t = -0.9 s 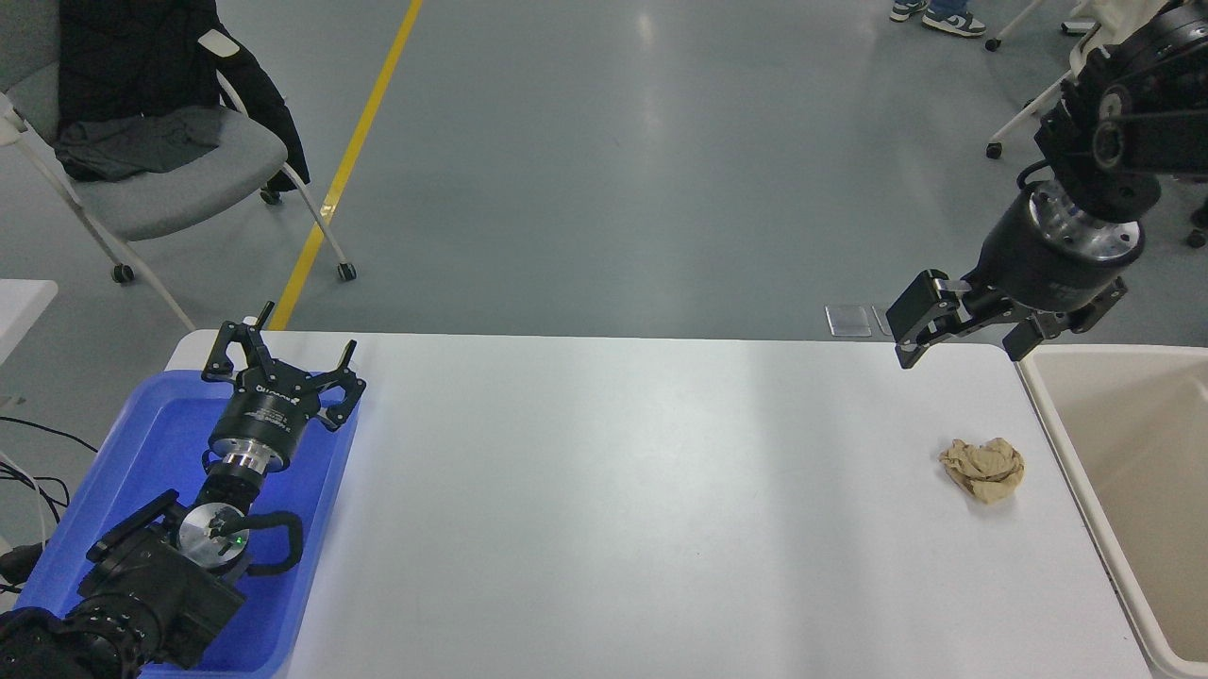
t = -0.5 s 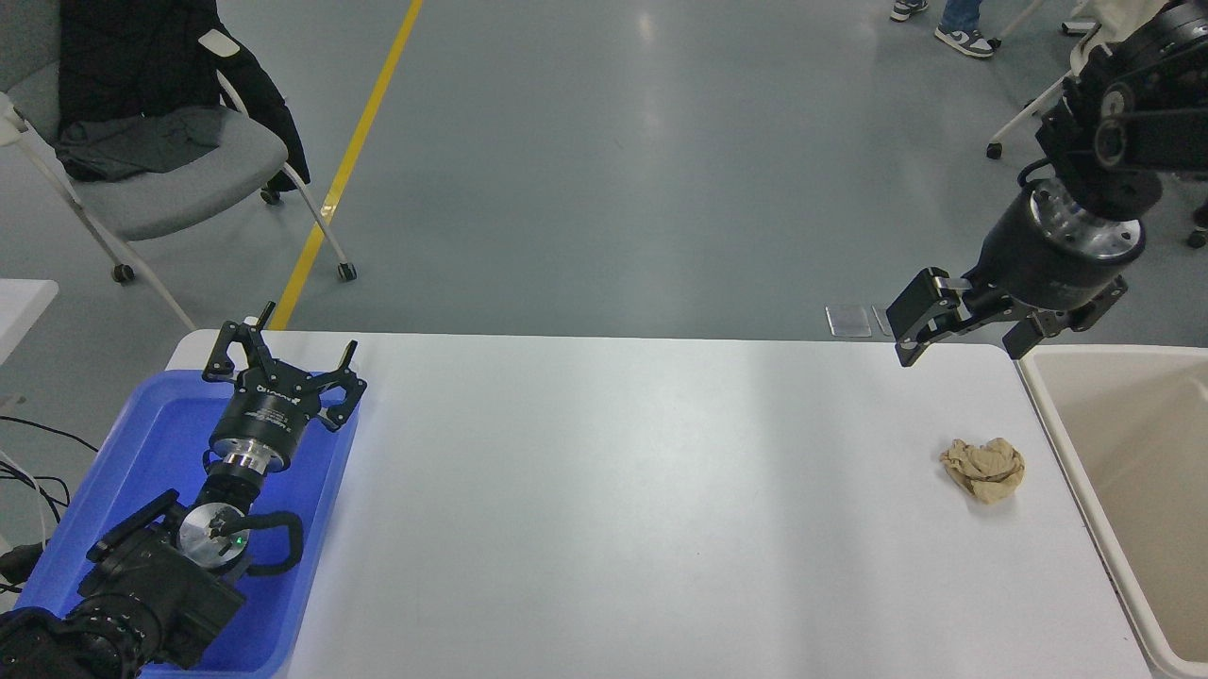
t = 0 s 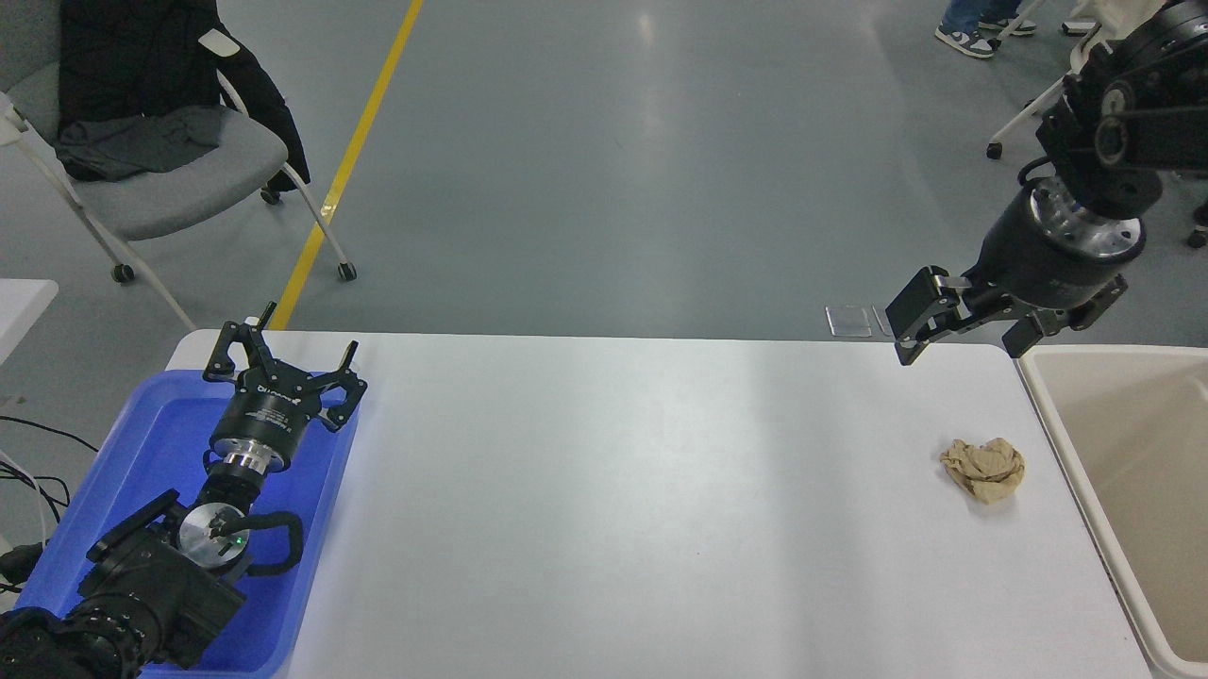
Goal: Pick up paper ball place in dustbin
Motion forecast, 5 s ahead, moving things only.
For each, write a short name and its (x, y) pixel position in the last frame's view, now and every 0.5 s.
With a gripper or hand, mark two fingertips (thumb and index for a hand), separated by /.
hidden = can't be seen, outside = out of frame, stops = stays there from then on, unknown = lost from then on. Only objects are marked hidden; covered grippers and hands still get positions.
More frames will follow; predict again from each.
crumpled brown paper ball: (983, 470) (983, 470) (983, 470) (983, 470) (983, 470) (983, 470) (983, 470) (981, 472) (977, 483) (970, 507) (983, 482)
robot's right gripper: (909, 353)/(1009, 347) (911, 356)/(1011, 349) (909, 357)/(1008, 351) (926, 354)/(1017, 355) (991, 382)/(1076, 390) (992, 423)/(1070, 440) (970, 435)/(1041, 455) (990, 469)/(990, 469) (984, 467)/(984, 467) (980, 493)/(980, 493) (989, 483)/(989, 483)

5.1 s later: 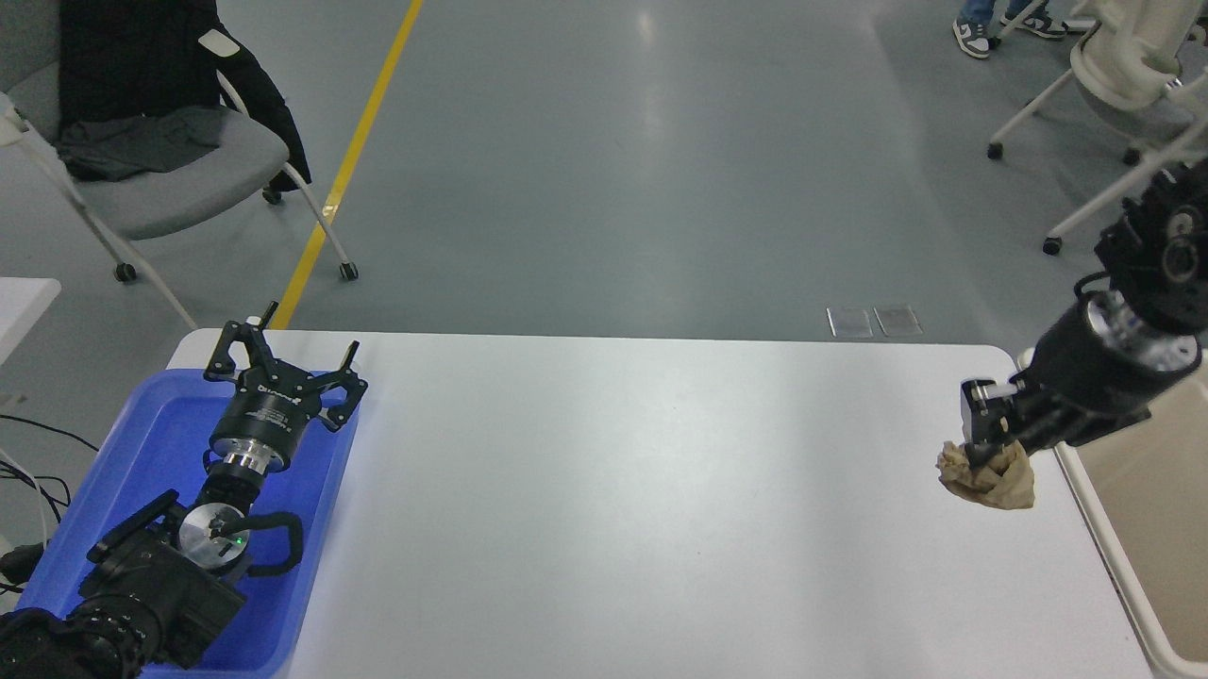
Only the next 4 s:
crumpled brown paper ball: (987, 473) (1017, 438) (1116, 419) (1189, 434) hidden hidden hidden hidden hidden
human hand: outside outside outside outside outside outside (1155, 62)/(1138, 85) (1206, 199)/(1200, 207) (1123, 423)/(1124, 445)
robot's right gripper: (994, 455)/(994, 455) (1020, 417)/(1020, 417) (1126, 407)/(1126, 407) outside outside outside outside outside (1129, 313)/(1134, 384)

